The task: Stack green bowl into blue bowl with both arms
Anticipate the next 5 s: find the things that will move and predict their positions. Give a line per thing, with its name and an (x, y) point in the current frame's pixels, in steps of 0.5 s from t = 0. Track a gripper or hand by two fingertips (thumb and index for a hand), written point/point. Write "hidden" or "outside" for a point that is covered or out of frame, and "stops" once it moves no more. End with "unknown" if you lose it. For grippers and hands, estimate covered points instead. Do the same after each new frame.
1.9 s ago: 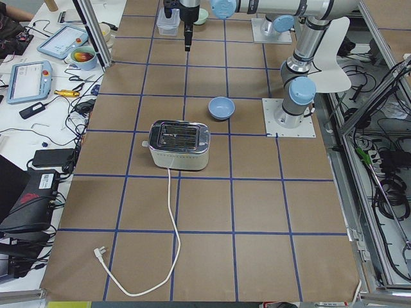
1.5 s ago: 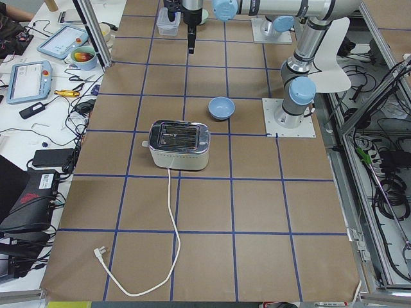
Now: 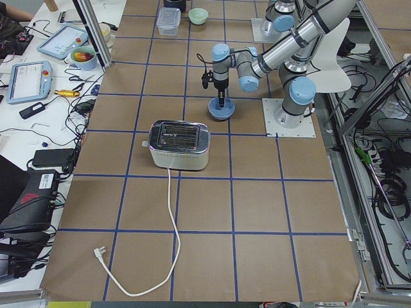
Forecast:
blue bowl: (222, 108) (209, 94) (197, 81) (185, 68) (183, 65) (182, 62) stops
right gripper: (222, 108)/(222, 103) (209, 92)/(209, 88) (196, 77)/(196, 74) (184, 62)/(184, 60) (180, 60)/(180, 58) (176, 59)/(176, 56) (177, 56)/(177, 53) (184, 51)/(184, 48) (191, 47)/(191, 43) stops
hand on the right: outside outside outside (401, 220)/(403, 226) (397, 183)/(399, 189) (394, 147)/(396, 153) (384, 117)/(387, 122) (367, 96)/(372, 101) (350, 74)/(358, 79) (344, 68)/(350, 72) (341, 65)/(344, 69)

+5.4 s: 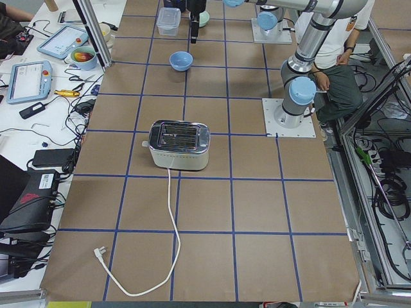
green bowl: (200, 19) (192, 29) (184, 40) (179, 48) (179, 53) (180, 56) stops
left gripper: (201, 14)/(202, 12) (194, 25)/(195, 22) (187, 35)/(189, 32) (183, 43)/(184, 41) (182, 48)/(184, 45) (180, 45)/(183, 40) (178, 38)/(183, 31) outside outside outside outside

